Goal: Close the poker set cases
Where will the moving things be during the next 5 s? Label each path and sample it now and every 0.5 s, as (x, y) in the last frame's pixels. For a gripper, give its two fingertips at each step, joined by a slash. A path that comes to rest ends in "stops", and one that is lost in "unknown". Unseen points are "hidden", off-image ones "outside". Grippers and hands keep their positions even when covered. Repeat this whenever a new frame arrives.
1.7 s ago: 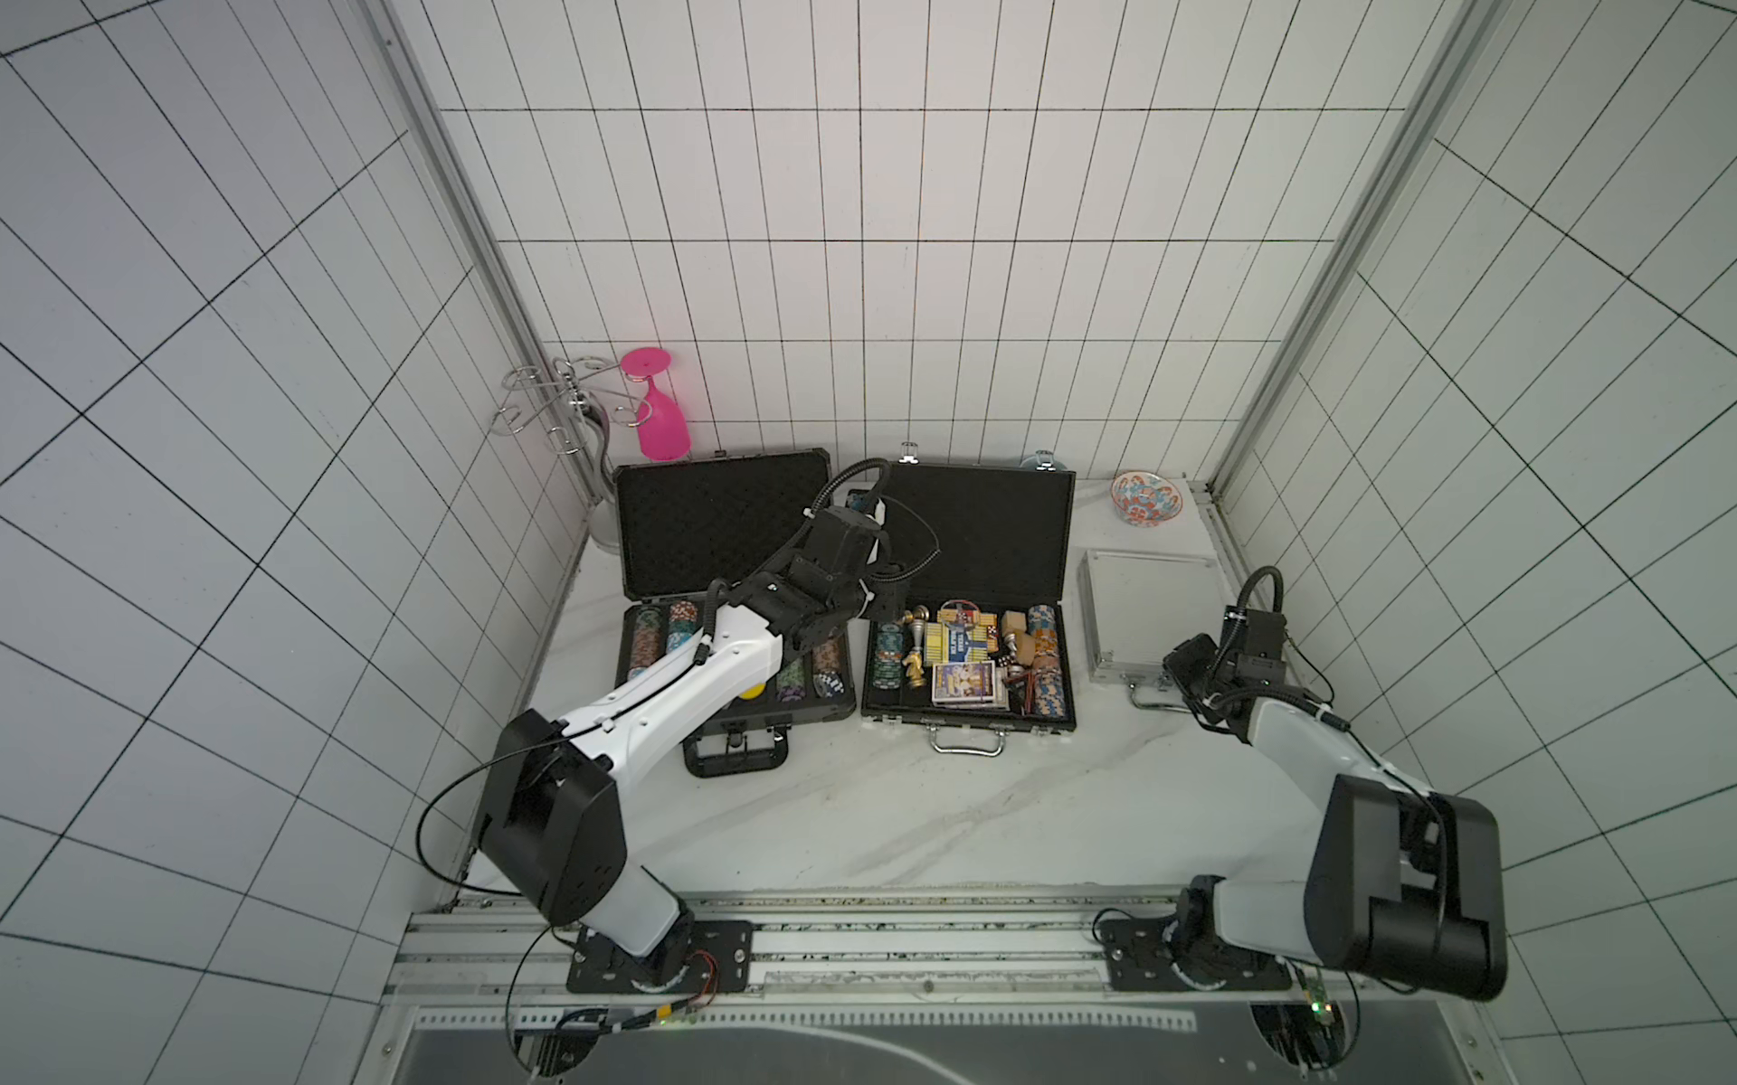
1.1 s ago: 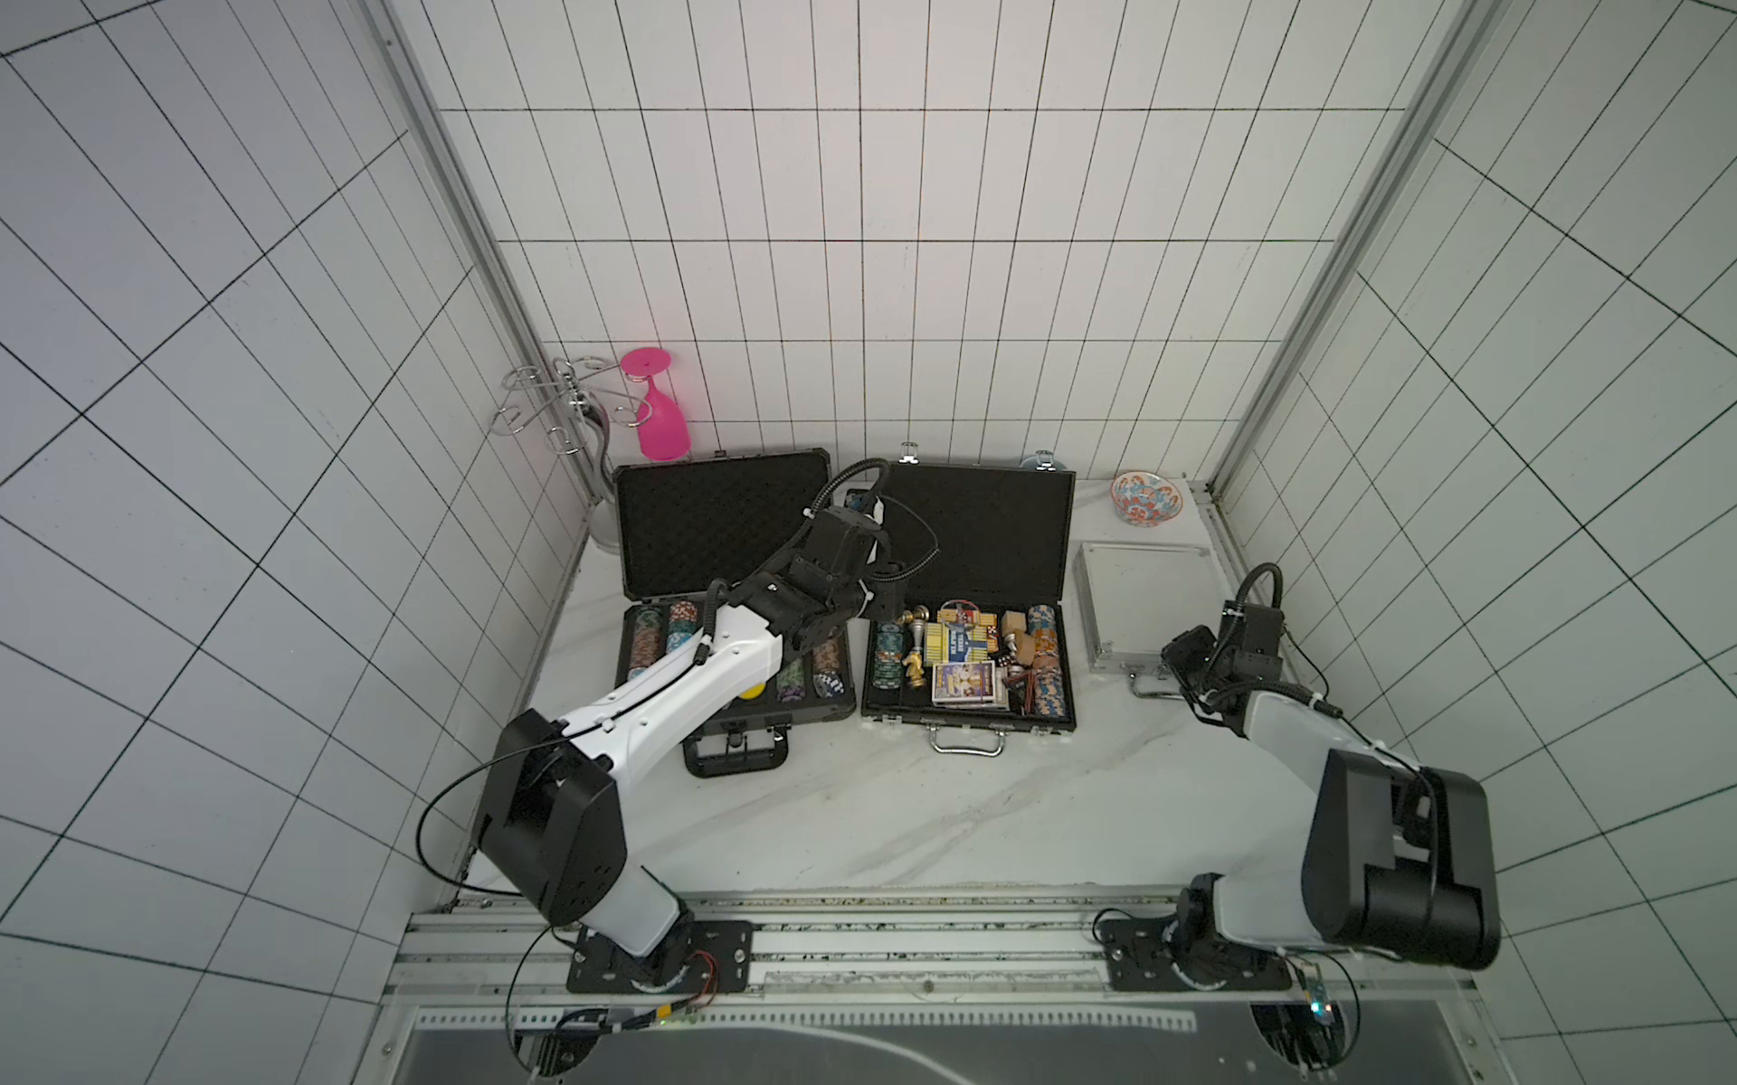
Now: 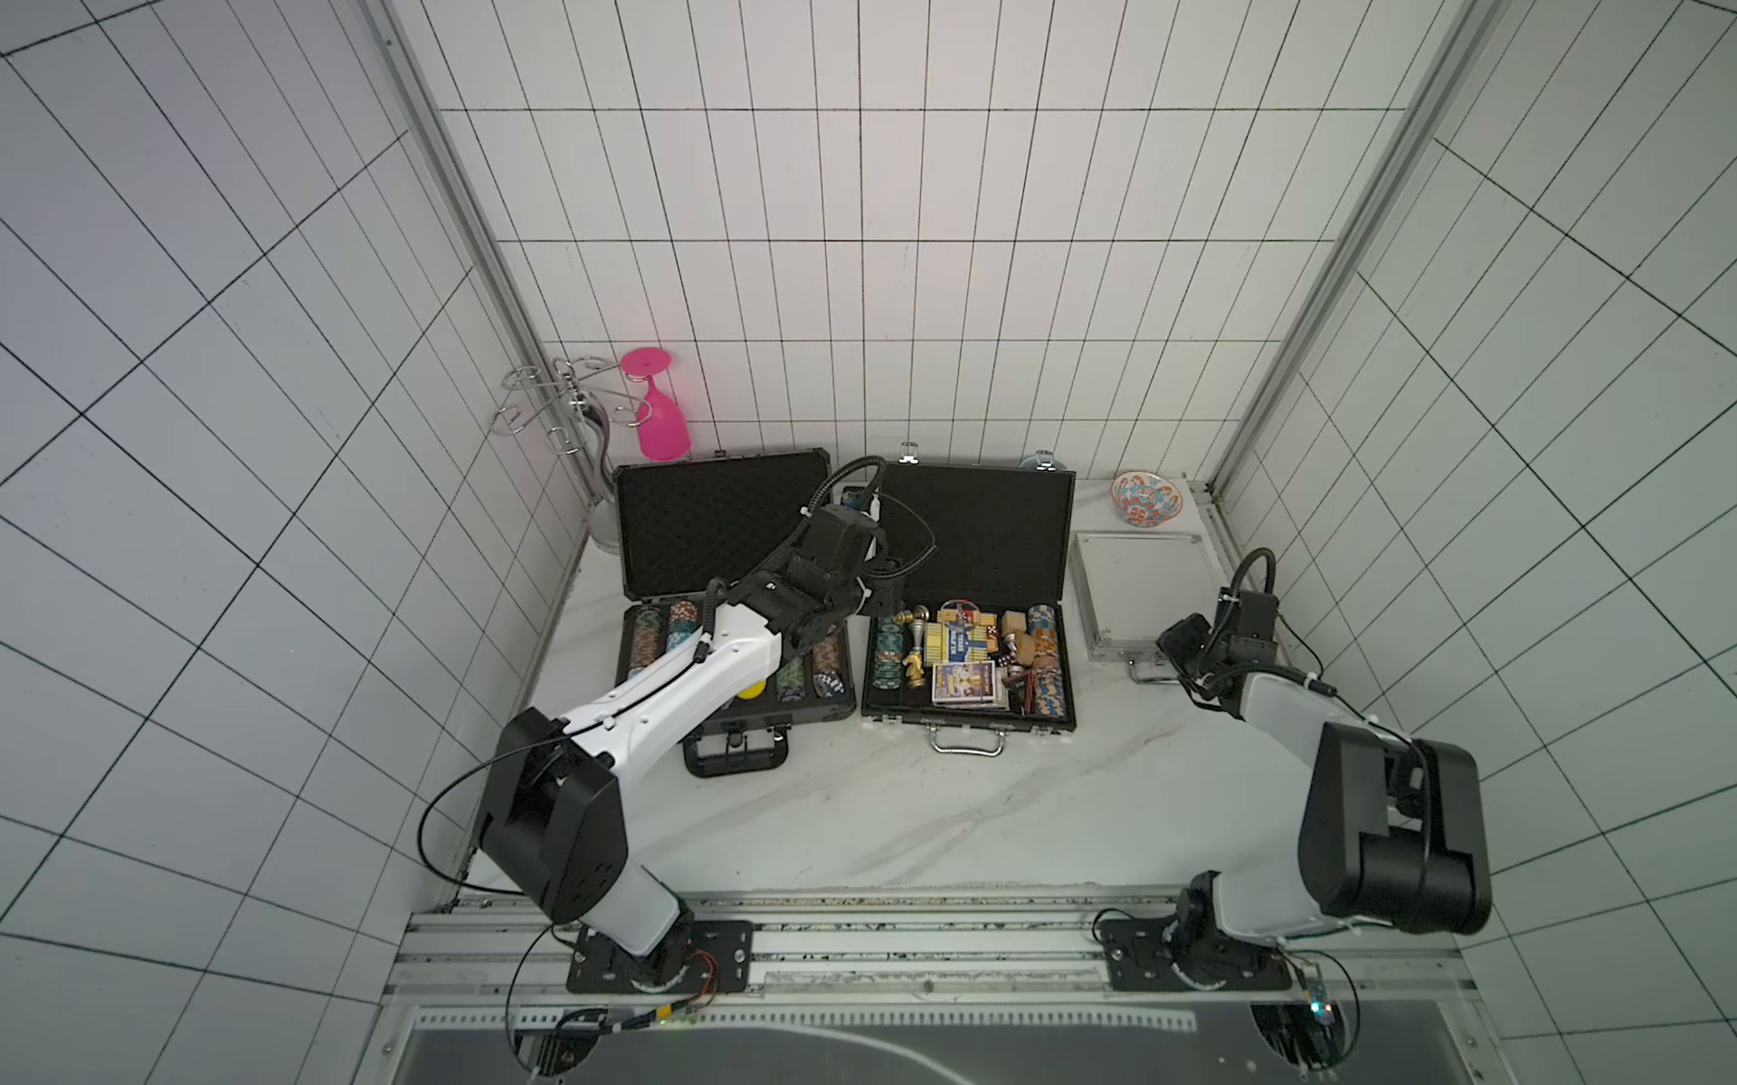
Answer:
robot's left gripper: (862, 570)/(901, 573) (863, 572)/(902, 576) (835, 565)/(873, 565) (826, 573)/(864, 573) (834, 582)/(870, 582) (835, 580)/(871, 580) (833, 577)/(870, 577) (835, 574)/(871, 575) (826, 542)/(869, 540) (853, 522)/(893, 523) (864, 520)/(905, 523)
robot's right gripper: (1164, 633)/(1180, 654) (1131, 614)/(1158, 636) (1062, 559)/(1091, 569) (1053, 524)/(1081, 529) (1056, 512)/(1078, 516) (1040, 510)/(1066, 515) stops

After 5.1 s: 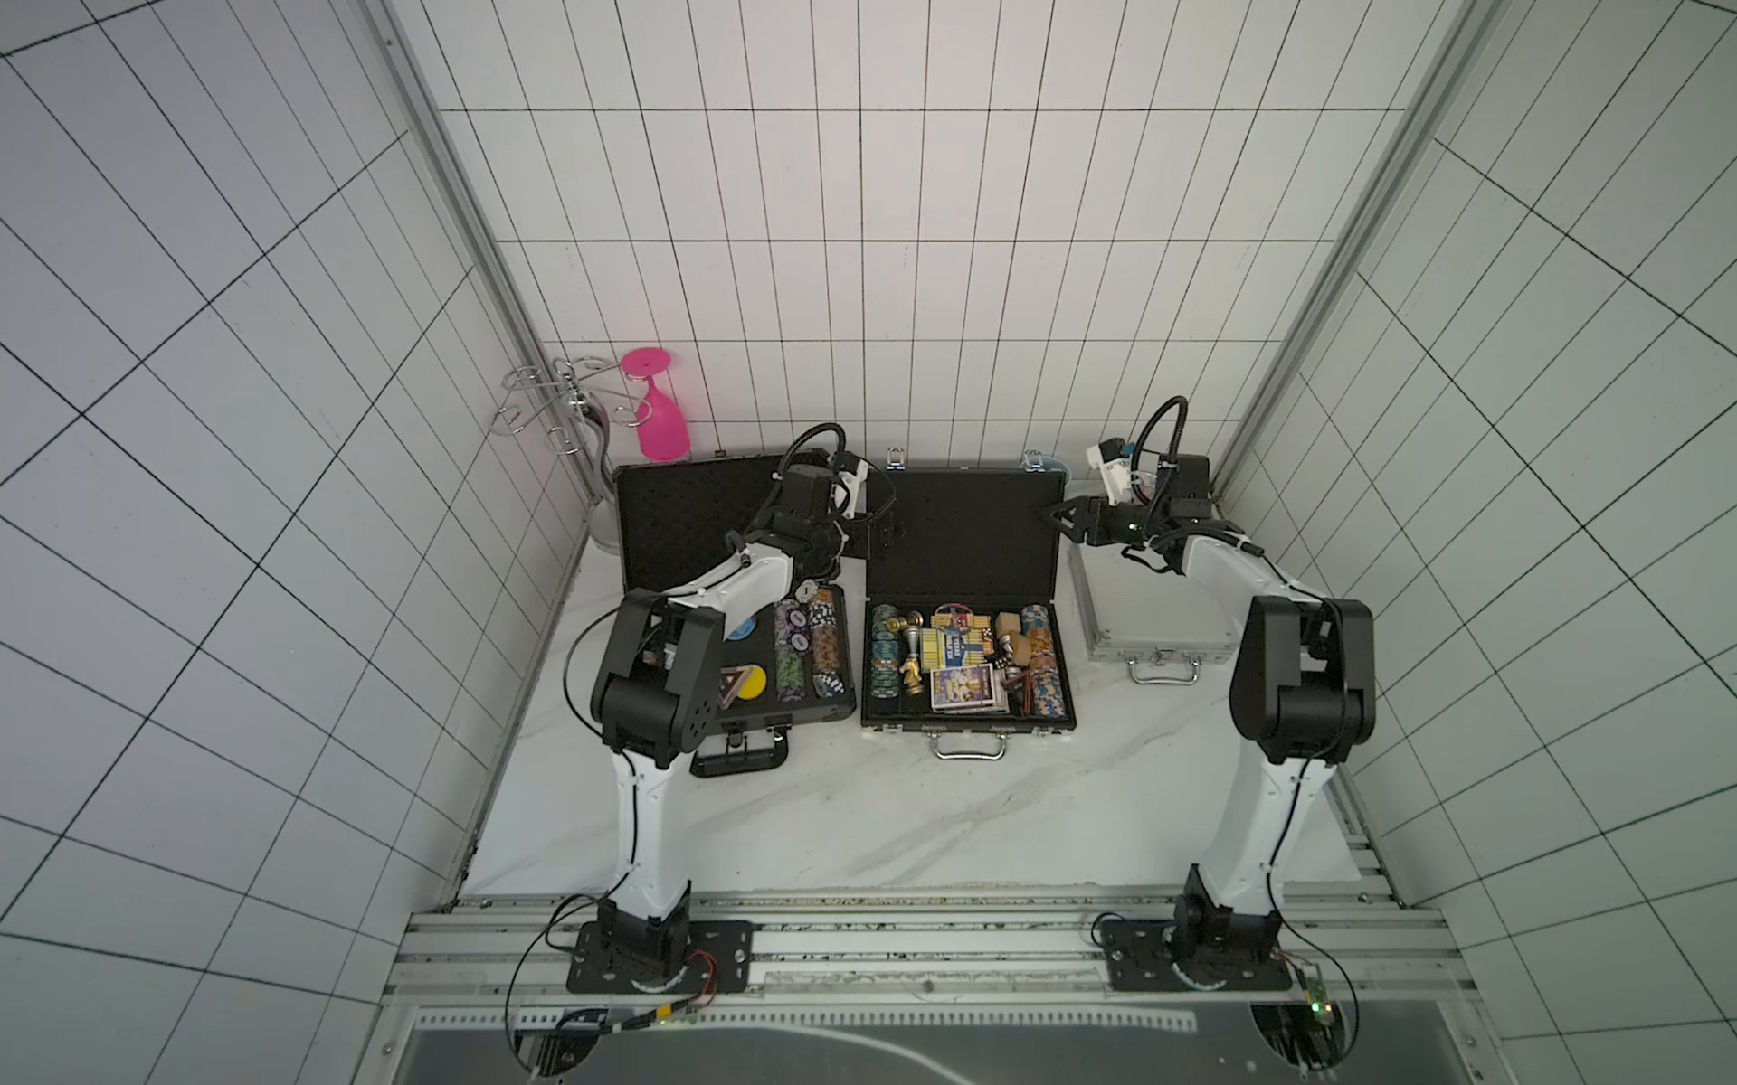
black poker case with silver handle: (966, 602) (966, 602) (966, 603) (967, 607) (970, 616) (972, 631) (972, 645) stops
robot's left gripper: (862, 520)/(907, 525) (881, 512)/(921, 520) (882, 516)/(917, 525) (879, 511)/(913, 521) (878, 521)/(911, 532) (876, 544)/(909, 558) (866, 581)/(901, 594) (857, 630)/(897, 642) (824, 630)/(866, 633) (841, 651)/(890, 636) (846, 646)/(875, 615)
robot's right gripper: (1041, 512)/(1058, 510) (1041, 513)/(1058, 511) (1047, 506)/(1070, 503) (1049, 574)/(1070, 576) (1040, 601)/(1057, 612) (1040, 601)/(1052, 615) (1038, 607)/(1049, 622) (1039, 609)/(1050, 625) (1045, 634)/(1055, 650) (1045, 648)/(1057, 664) (1045, 651)/(1057, 666)

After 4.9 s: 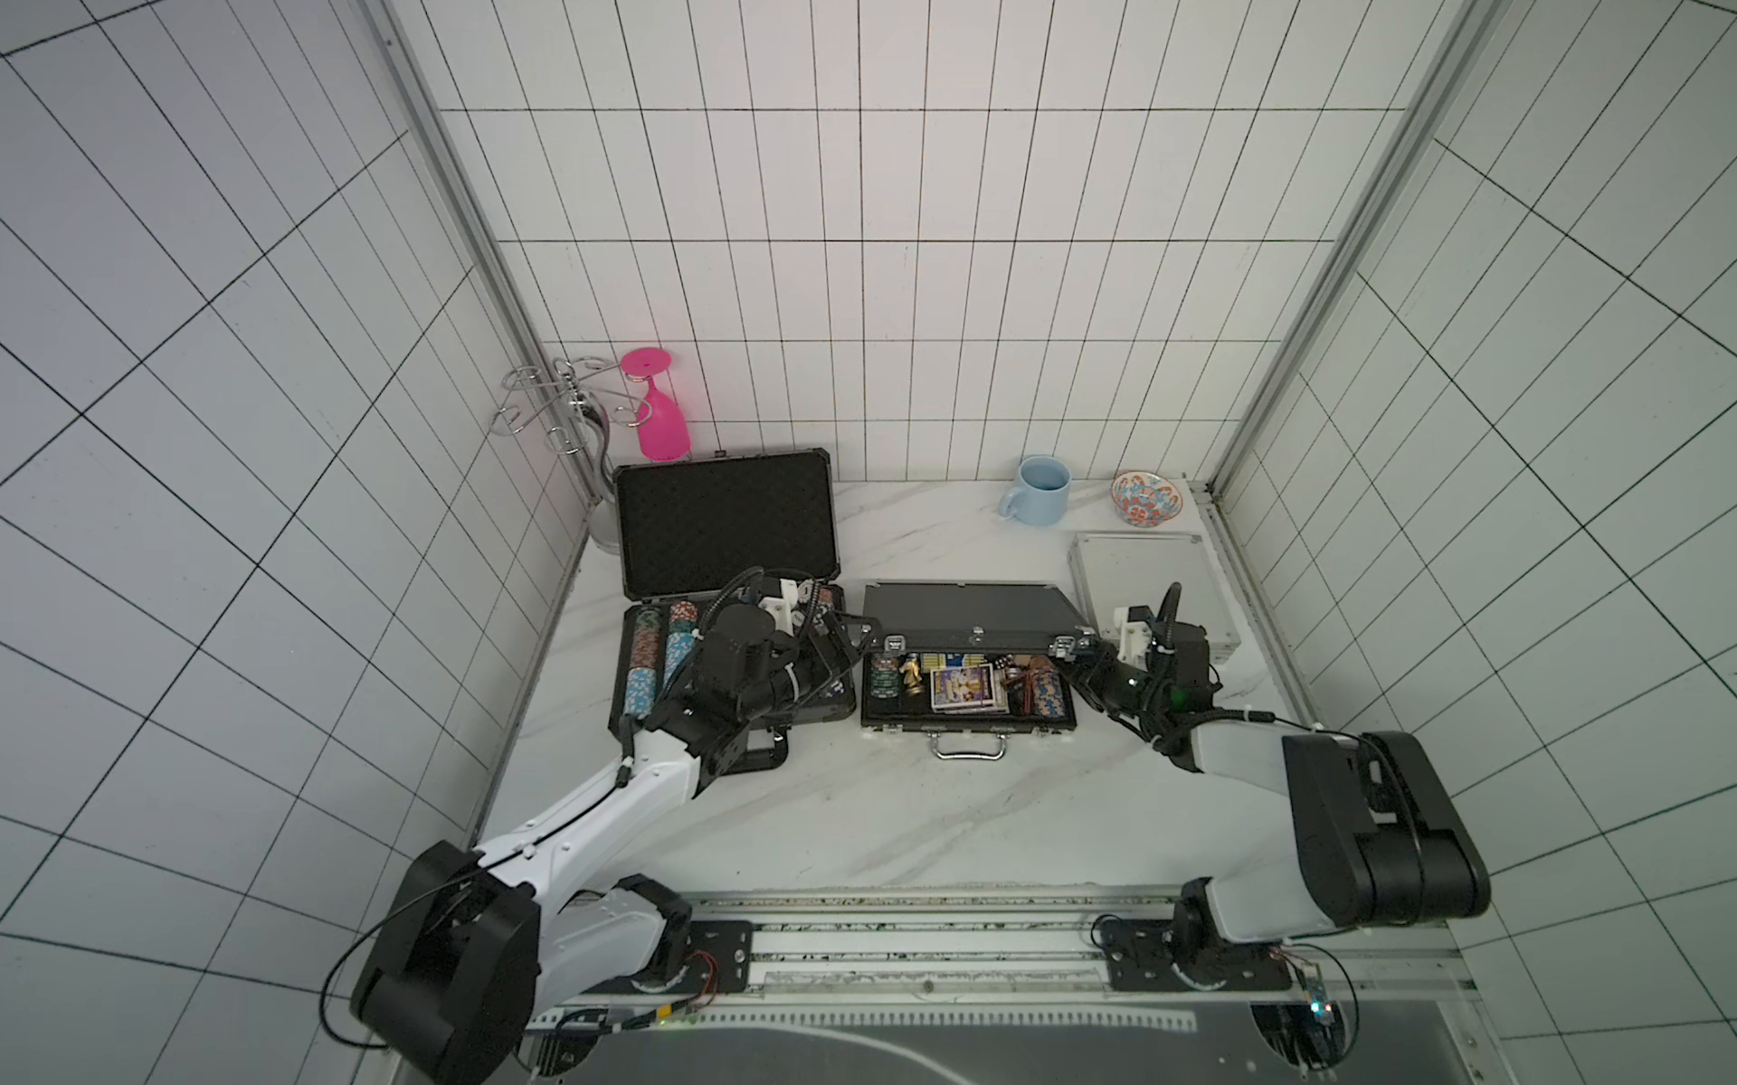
robot's left gripper: (845, 654)/(877, 624) (850, 650)/(876, 614) (880, 649)/(904, 615) (871, 651)/(893, 621) (865, 689)/(889, 660) (853, 698)/(889, 673) (846, 654)/(893, 643) (881, 676)/(923, 673) (870, 666)/(919, 661) (918, 672)/(967, 676) (901, 667)/(950, 674)
robot's right gripper: (1045, 650)/(1057, 666) (1044, 651)/(1057, 666) (1044, 653)/(1057, 668) (1066, 659)/(1083, 677) (1101, 673)/(1125, 693) (1101, 684)/(1126, 702) (1097, 662)/(1122, 675) (1047, 673)/(1070, 679) (1039, 678)/(1060, 684) (1051, 673)/(1078, 682) (1047, 668)/(1077, 678)

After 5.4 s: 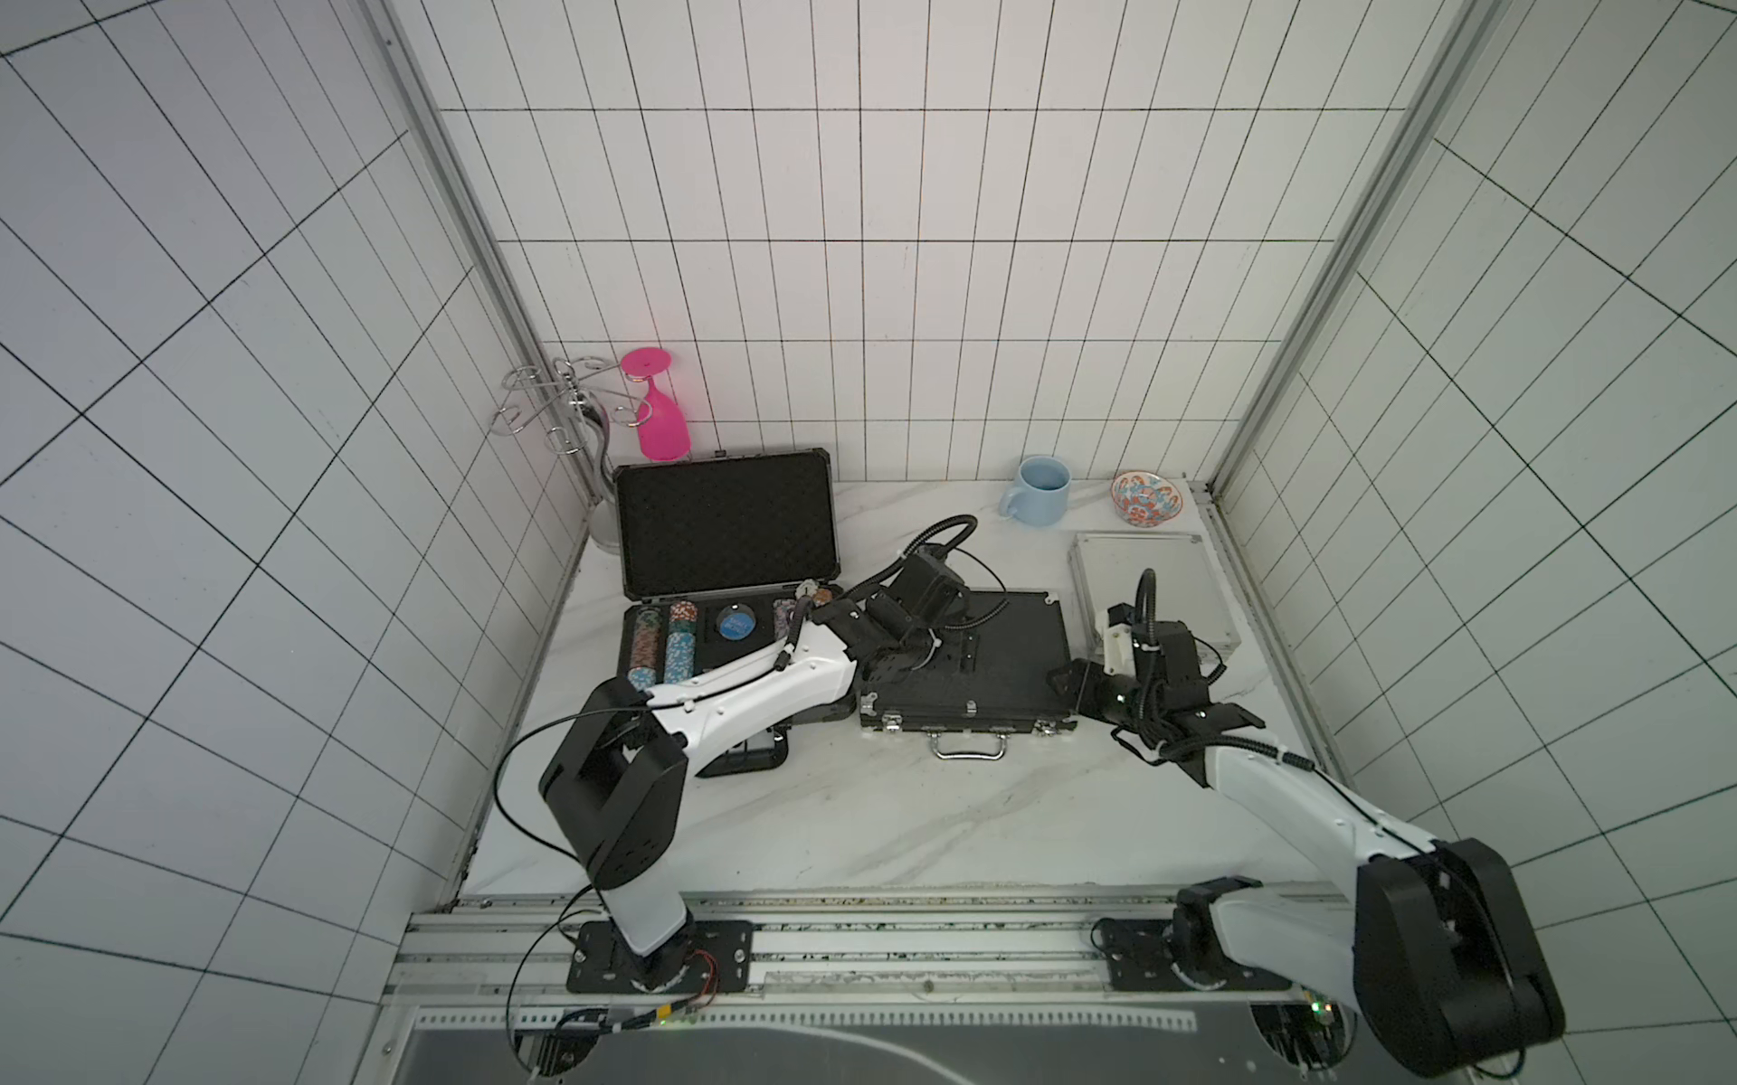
robot's left gripper: (924, 635)/(976, 641) (951, 673)/(997, 681) (948, 673)/(994, 681) (948, 671)/(994, 680) (955, 668)/(1001, 676) (953, 670)/(994, 681) (952, 668)/(993, 680) (952, 669)/(992, 681) (952, 668)/(991, 681) (979, 671)/(1021, 686) (984, 680)/(1023, 696)
robot's right gripper: (1045, 683)/(1065, 689) (1049, 684)/(1071, 691) (1031, 693)/(1052, 699) (1027, 697)/(1042, 701) (1029, 695)/(1044, 699) (1036, 698)/(1052, 703) (1046, 723)/(1054, 725) (1047, 748)/(1055, 752) (1044, 740)/(1053, 744) (1056, 733)/(1066, 738) (1058, 733)/(1069, 737)

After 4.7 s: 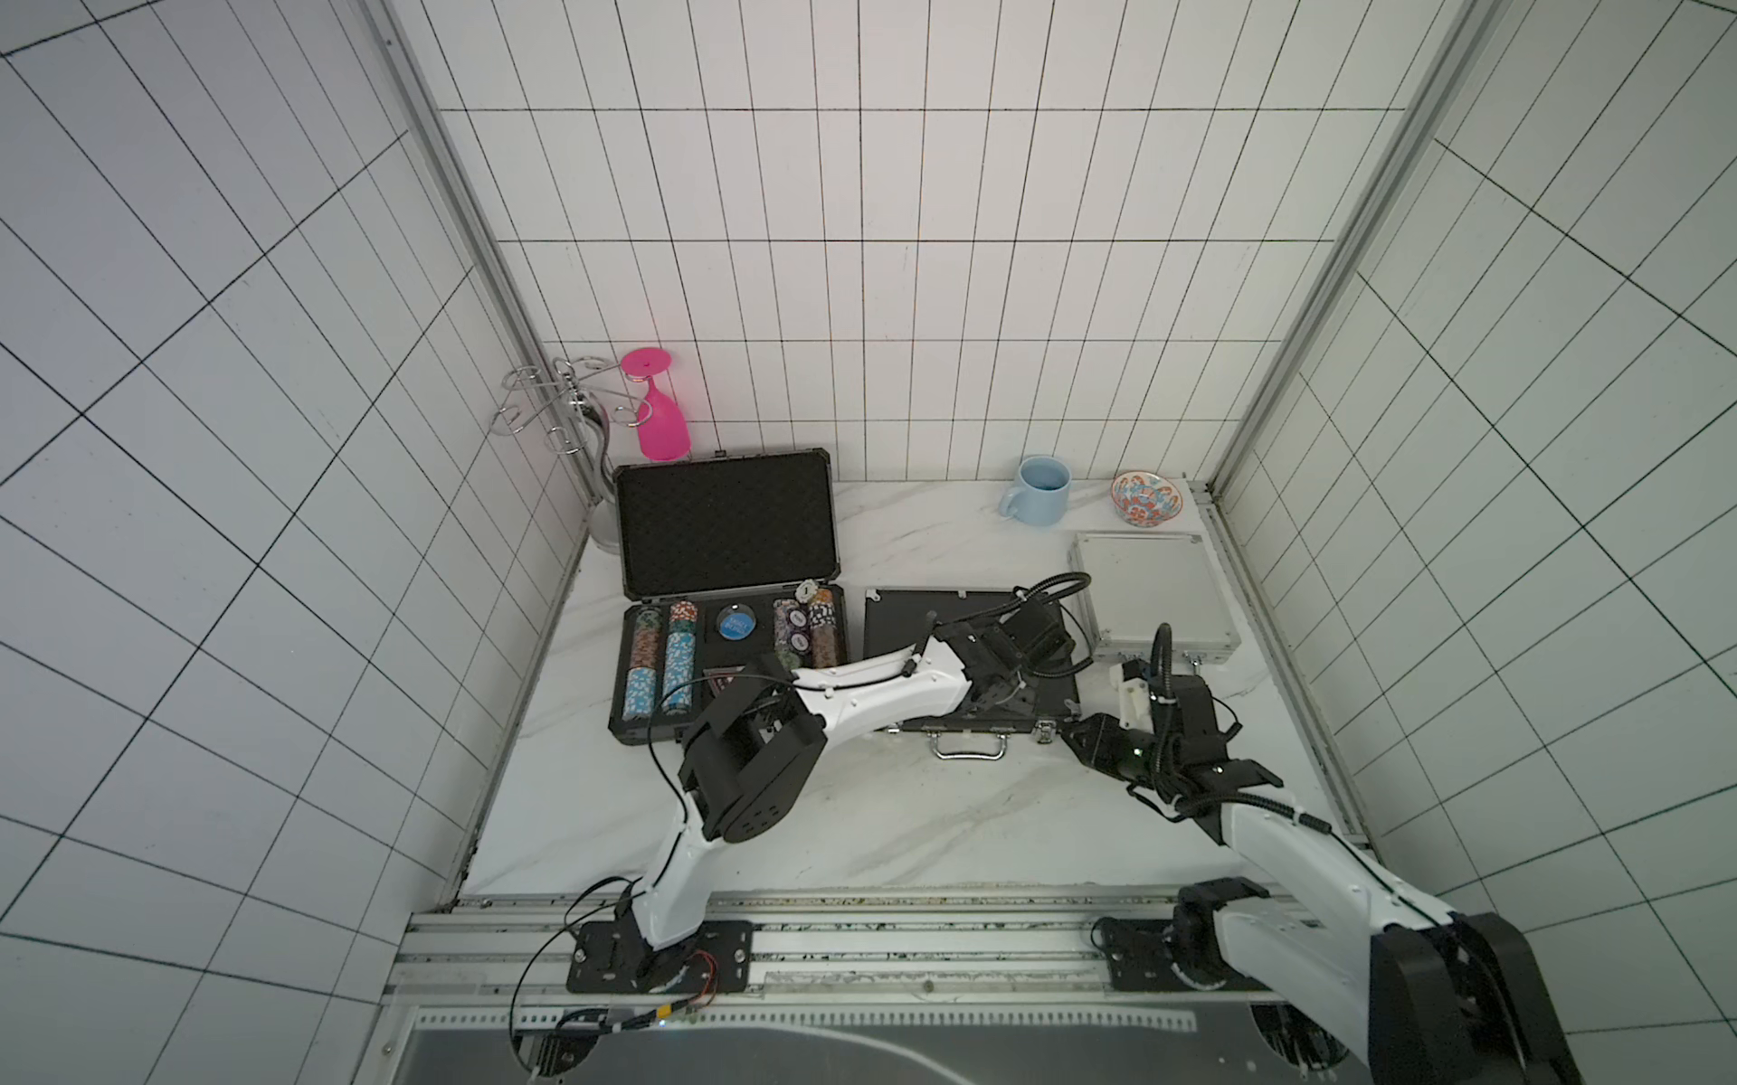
robot's left gripper: (990, 672)/(1032, 687) (983, 681)/(1022, 698) (983, 682)/(1022, 699) (984, 680)/(1023, 695) (984, 679)/(1022, 695) (982, 678)/(1020, 692) (982, 674)/(1020, 687) (967, 675)/(1016, 691) (853, 684)/(899, 690) stops

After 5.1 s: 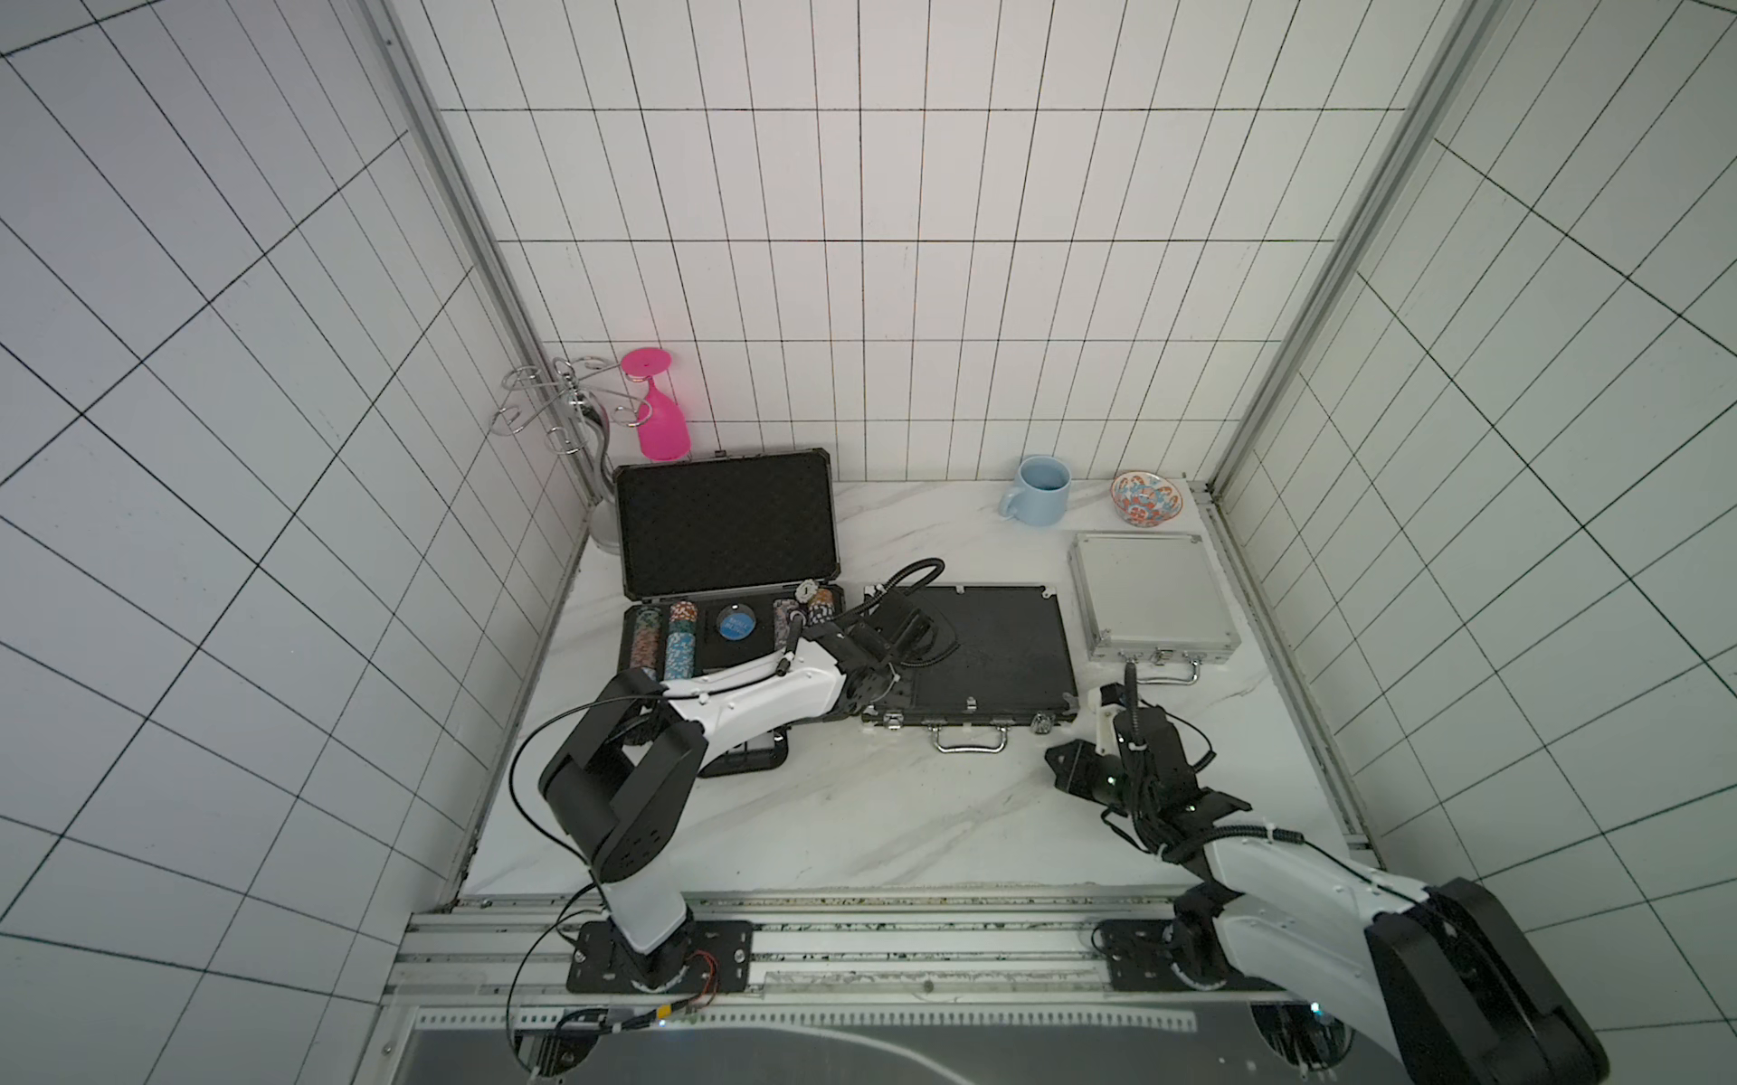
robot's right gripper: (1043, 756)/(1046, 757) (1040, 733)/(1042, 734) (1038, 729)/(1040, 730) (1046, 728)/(1048, 729) (1061, 721)/(1064, 722) (950, 717)/(953, 717) (906, 718)/(909, 717) (902, 720)/(904, 719) (900, 724)/(902, 723) (899, 720)/(901, 719) (911, 729)/(913, 729)

